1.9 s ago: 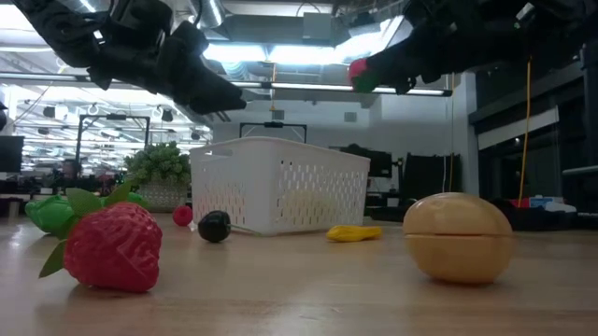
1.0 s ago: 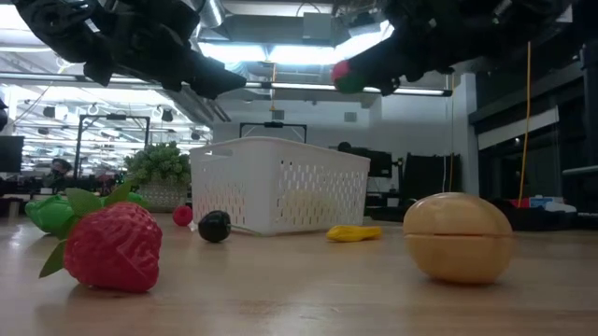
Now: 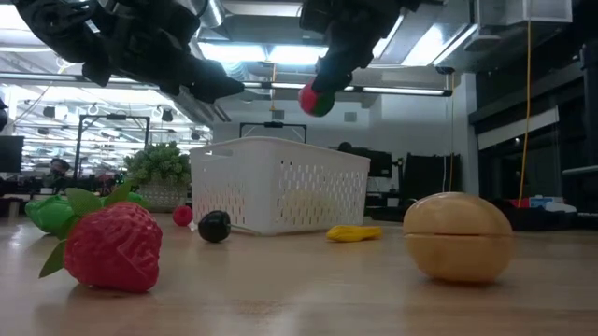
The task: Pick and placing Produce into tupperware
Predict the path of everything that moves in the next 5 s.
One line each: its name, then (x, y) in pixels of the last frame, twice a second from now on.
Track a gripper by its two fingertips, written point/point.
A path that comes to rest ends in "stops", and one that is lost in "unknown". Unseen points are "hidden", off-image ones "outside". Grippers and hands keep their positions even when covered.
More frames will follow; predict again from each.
robot's left gripper: (243, 87)/(221, 75) (242, 89)/(220, 77) (242, 90)/(220, 78) (241, 91)/(219, 80) (241, 93)/(218, 81) (242, 98)/(223, 87) (246, 95)/(230, 86) (249, 98)/(247, 94) (253, 109)/(257, 104) (270, 128)/(277, 125) (280, 154)/(287, 151)
robot's right gripper: (315, 91)/(310, 103) (302, 102)/(297, 114) (282, 143)/(276, 153) (275, 152)/(269, 163) (275, 149)/(269, 163) (302, 75)/(290, 91) (330, 75)/(321, 87) (325, 80)/(323, 88) (331, 83)/(334, 91) (326, 67)/(329, 78) (323, 70)/(327, 81)

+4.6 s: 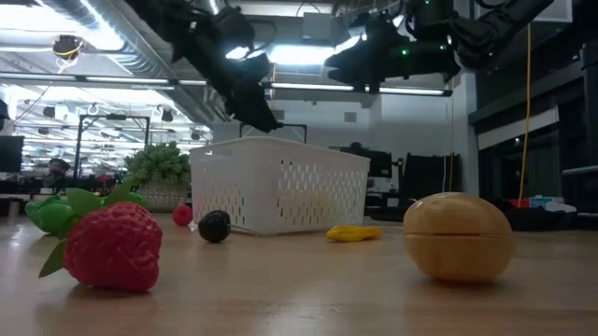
robot's left gripper: (271, 131)/(277, 128) (285, 159)/(291, 156) (290, 169)/(294, 167) (289, 170)/(295, 167) (290, 168)/(295, 165) (293, 162)/(297, 157) (294, 187)/(296, 184) (296, 192)/(297, 193) (295, 200)/(296, 201) (296, 205)/(297, 206) (295, 211)/(296, 213)

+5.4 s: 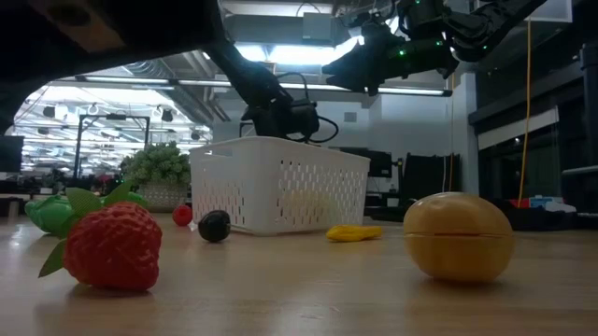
small pink toy fruit: hidden hidden hidden (293, 126) (299, 98) (308, 82) (320, 83) (308, 81) (301, 88) (297, 98) hidden
robot's left gripper: (295, 212)/(296, 213) (295, 212)/(296, 212) (296, 190)/(297, 190) (295, 126)/(296, 125) (301, 89)/(300, 86) (306, 83)/(305, 80) (323, 84)/(323, 81) (315, 86)/(315, 83) (294, 78)/(293, 75) (299, 101)/(298, 99) (298, 135)/(297, 134)
robot's right gripper: (323, 71)/(327, 82) (323, 72)/(327, 83) (323, 73)/(327, 83) (324, 73)/(328, 84) (347, 61)/(347, 75) stops

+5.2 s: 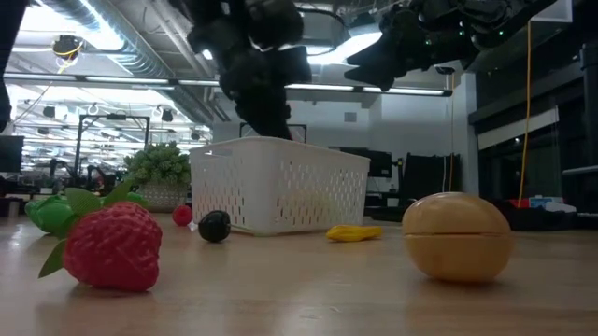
robot's left gripper: (294, 157)/(293, 156) (293, 182)/(292, 181) (291, 184)/(289, 184) (291, 185)/(288, 184) (287, 187)/(283, 185) (306, 98)/(306, 91) (255, 82)/(253, 77) (200, 87)/(193, 81) (176, 92)/(168, 86) (173, 92)/(168, 88) (171, 95)/(169, 93)
robot's right gripper: (348, 62)/(345, 76) (351, 72)/(348, 86) (351, 72)/(348, 86) (351, 72)/(347, 85) (351, 72)/(347, 85) (363, 50)/(356, 66) (387, 45)/(376, 60) (426, 60)/(404, 82) (488, 60)/(450, 89) (562, 82)/(510, 116) outside/(573, 153)

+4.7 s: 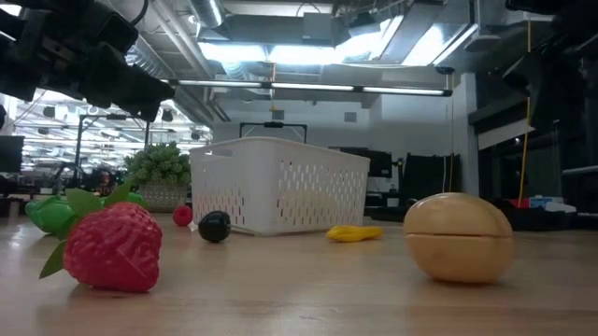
robot's right gripper: outside/(536, 130) outside/(591, 172) outside/(595, 177) outside outside outside outside outside outside outside outside

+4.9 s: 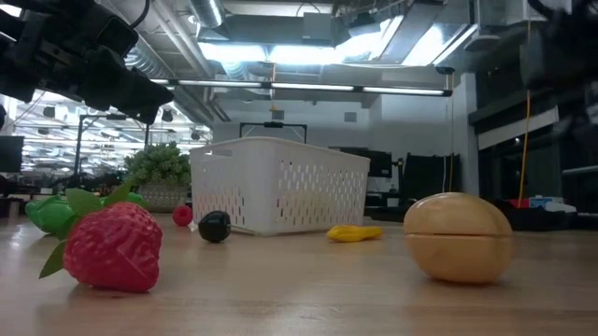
dark toy produce: hidden hidden (393, 72) (384, 77) (376, 83) (367, 86) (354, 88) (343, 102) hidden hidden hidden
robot's left gripper: (171, 97)/(168, 94) (170, 96)/(169, 95) (171, 96)/(168, 94) (173, 97)/(166, 93) (174, 96)/(165, 92) (173, 96)/(166, 92) (171, 95)/(168, 93) (170, 94)/(169, 94) (171, 96)/(168, 95) (168, 109)/(161, 106) (169, 111)/(160, 106)
robot's right gripper: outside (488, 140)/(482, 144) (362, 70)/(361, 77) (352, 79)/(350, 86) (361, 73)/(359, 79) (355, 87)/(354, 93) (338, 83)/(337, 88) (326, 104)/(327, 109) (304, 141)/(306, 146) (299, 173)/(300, 175) (298, 176)/(299, 180)

